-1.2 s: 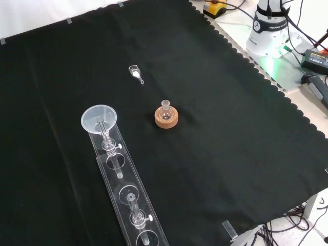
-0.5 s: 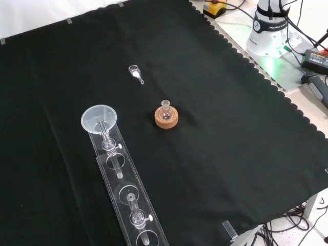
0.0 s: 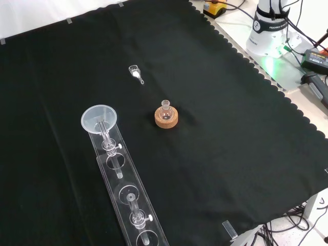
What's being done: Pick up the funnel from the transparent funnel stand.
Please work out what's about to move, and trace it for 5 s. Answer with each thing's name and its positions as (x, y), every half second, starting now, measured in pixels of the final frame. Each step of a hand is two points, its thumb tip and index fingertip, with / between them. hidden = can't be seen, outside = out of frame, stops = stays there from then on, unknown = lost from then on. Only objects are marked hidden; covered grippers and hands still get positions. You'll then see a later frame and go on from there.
five-fingered robot hand: outside outside outside (107, 39)/(51, 31) (101, 86)/(46, 83) (116, 99)/(64, 96) (117, 114)/(66, 111) (114, 114)/(66, 111) (115, 112)/(68, 108) (117, 115)/(70, 112) (120, 118)/(72, 115)

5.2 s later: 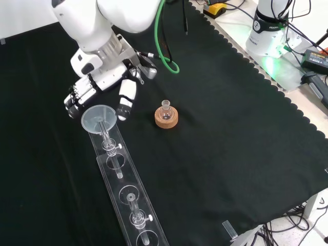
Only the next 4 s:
translucent plastic funnel: (100, 122) (101, 123) (103, 123) (107, 121) (115, 118) (123, 114) (127, 77) (132, 39) (136, 2)
transparent acrylic funnel stand: (126, 188) (128, 188) (129, 189) (132, 189) (136, 186) (134, 181) stops
five-fingered robot hand: (121, 119)/(73, 116) (128, 128)/(78, 127) (131, 132)/(79, 132) (130, 135)/(79, 134) (132, 138)/(86, 136) (135, 139)/(98, 131) (138, 97)/(107, 87) (142, 55)/(115, 44) (145, 13)/(123, 0)

